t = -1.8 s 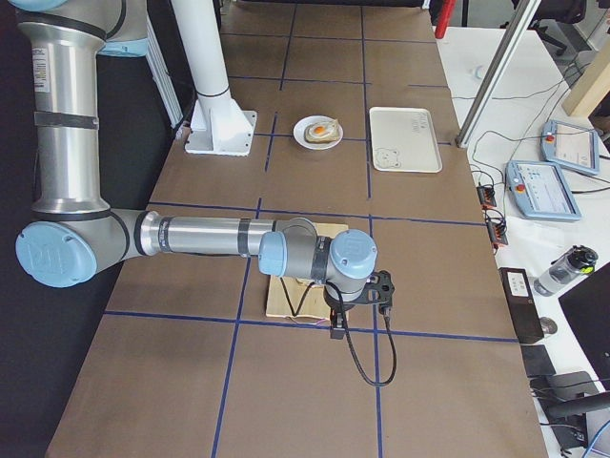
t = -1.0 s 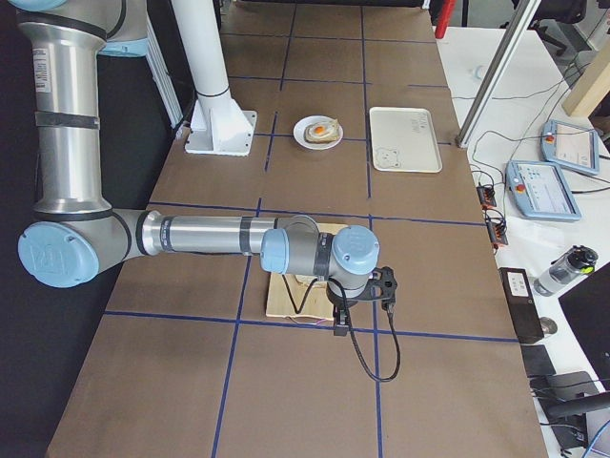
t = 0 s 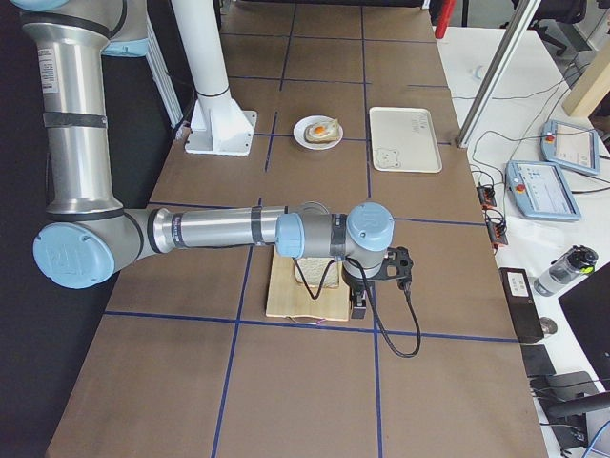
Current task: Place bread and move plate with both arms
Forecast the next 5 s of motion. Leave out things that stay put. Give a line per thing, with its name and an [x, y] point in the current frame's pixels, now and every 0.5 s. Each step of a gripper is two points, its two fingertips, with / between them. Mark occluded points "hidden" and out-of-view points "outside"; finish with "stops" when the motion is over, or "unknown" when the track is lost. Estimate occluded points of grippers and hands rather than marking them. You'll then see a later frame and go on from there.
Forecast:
plain bread slice: [316, 273] [316, 273] [316, 273] [316, 273] [316, 273] [316, 273] [316, 273] [316, 273] [317, 270] [319, 265] [322, 258]
robot's right gripper: [353, 278]/[355, 312] [345, 267]/[342, 298] [334, 267]/[331, 295] [326, 271]/[324, 295] [322, 274]/[321, 292] [320, 281]/[319, 293] [319, 281]/[318, 293] [318, 283]/[318, 288] [319, 282]/[319, 285] [322, 276]/[321, 279] [324, 271]/[324, 273]

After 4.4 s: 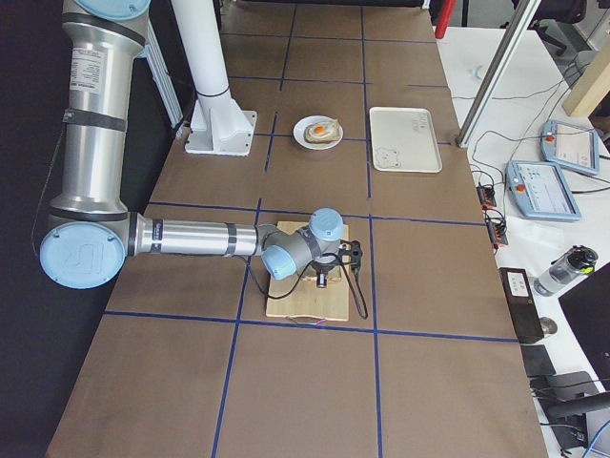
plain bread slice: [318, 266] [322, 259] [330, 236] [341, 204] [335, 168] [329, 131] [324, 116] [322, 125] [321, 127] hidden hidden
robot's right gripper: [321, 277]/[321, 280] [324, 272]/[324, 274] [331, 251]/[331, 253] [345, 205]/[345, 207] [362, 139]/[362, 141] [341, 112]/[341, 114] [327, 114]/[327, 116] [323, 126]/[322, 127] [321, 131]/[321, 132] [321, 128]/[320, 137] [338, 125]/[334, 146]

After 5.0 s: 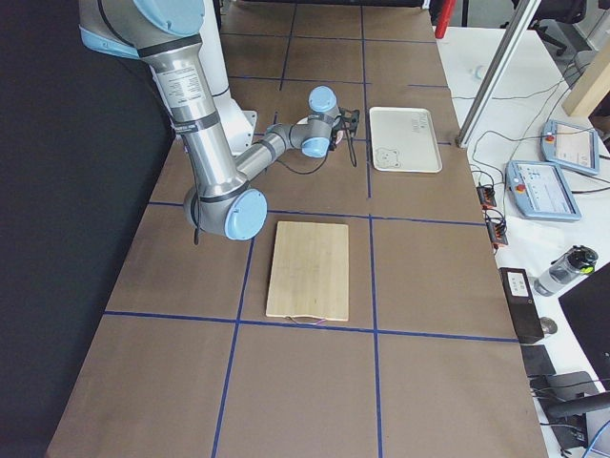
robot's left gripper: outside/[352, 5] [360, 8]/[359, 13] [359, 27]/[360, 29] [355, 43]/[359, 41] [344, 74]/[350, 68] [330, 97]/[334, 94] [322, 113]/[325, 111] [319, 120]/[321, 118] [317, 122]/[319, 121] [316, 126]/[318, 124] [315, 125]/[315, 124]
robot's right gripper: [337, 125]/[333, 146] [351, 136]/[350, 156] [354, 154]/[358, 173] [353, 182]/[359, 203] [350, 202]/[356, 226] [347, 210]/[353, 235] stops

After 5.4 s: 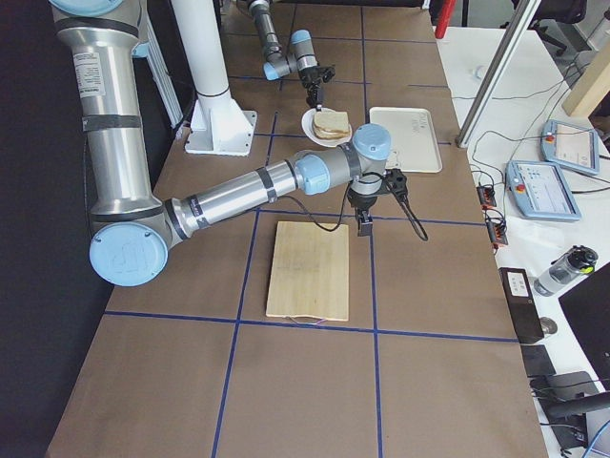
plain bread slice: [332, 121] [368, 118] [404, 114] [411, 116] [409, 120] stops
white round plate: [326, 127] [363, 124] [400, 122] [407, 123] [406, 126] stops
toast with fried egg: [331, 127] [366, 124] [401, 121] [408, 123] [407, 126] stops
robot's left gripper: [320, 118]/[320, 117] [351, 107]/[352, 106] [389, 111]/[390, 111] [394, 121]/[395, 121] [385, 125]/[393, 122] [374, 100]/[388, 98] [366, 56]/[375, 63] [366, 22]/[367, 35] [359, 1]/[357, 10] outside/[346, 3] outside/[340, 5]
robot's right gripper: [354, 208]/[360, 235] [358, 213]/[364, 240] [356, 225]/[365, 253] [354, 232]/[363, 260] [354, 232]/[363, 260] [354, 234]/[362, 262] [354, 238]/[361, 267] [354, 261]/[358, 292] [343, 284]/[346, 316] stops

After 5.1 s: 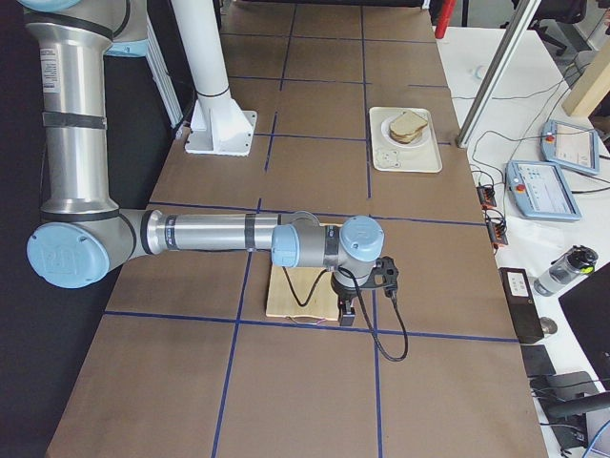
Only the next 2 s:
robot's right gripper: [340, 286]/[342, 319] [334, 296]/[334, 330] [330, 300]/[329, 335] stops

